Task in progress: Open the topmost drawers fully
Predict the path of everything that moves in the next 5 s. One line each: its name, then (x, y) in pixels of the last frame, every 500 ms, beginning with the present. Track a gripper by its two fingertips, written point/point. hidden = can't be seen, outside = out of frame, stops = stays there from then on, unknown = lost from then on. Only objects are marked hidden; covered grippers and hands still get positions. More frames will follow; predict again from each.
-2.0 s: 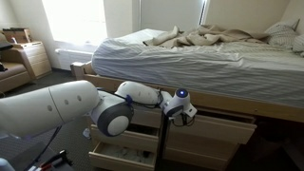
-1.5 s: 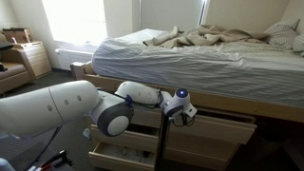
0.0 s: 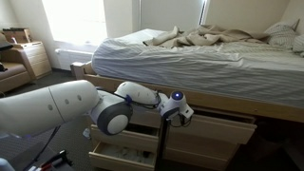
wooden drawer with red and grey clothes: (211, 124) (212, 127) (212, 128) (212, 128) (212, 128) (214, 131) (215, 135) (216, 138) stops
gripper: (184, 122)/(182, 112) (188, 127)/(187, 116) (185, 123)/(184, 113) (184, 124)/(182, 114) (185, 128)/(184, 118) (198, 137)/(197, 126) (198, 141)/(196, 130) (200, 147)/(198, 136) (209, 146)/(205, 134) (214, 142)/(208, 129) (215, 125)/(207, 113)

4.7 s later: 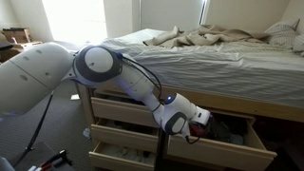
gripper: (217, 136)/(210, 123) (213, 119)/(204, 108) (202, 120)/(193, 107) (182, 124)/(175, 113) (145, 130)/(139, 120) (139, 132)/(133, 123) (119, 129)/(114, 119) (106, 120)/(104, 110) (115, 112)/(113, 102) (127, 105)/(125, 95) (127, 108)/(126, 98)

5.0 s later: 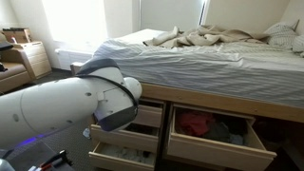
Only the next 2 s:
wooden drawer with black clothes: (127, 109) (127, 109) (127, 110) (125, 114) (122, 121)
gripper: (127, 108)/(126, 98) (131, 111)/(132, 101) (134, 115)/(137, 106) (132, 121)/(137, 112) (111, 132)/(121, 125)

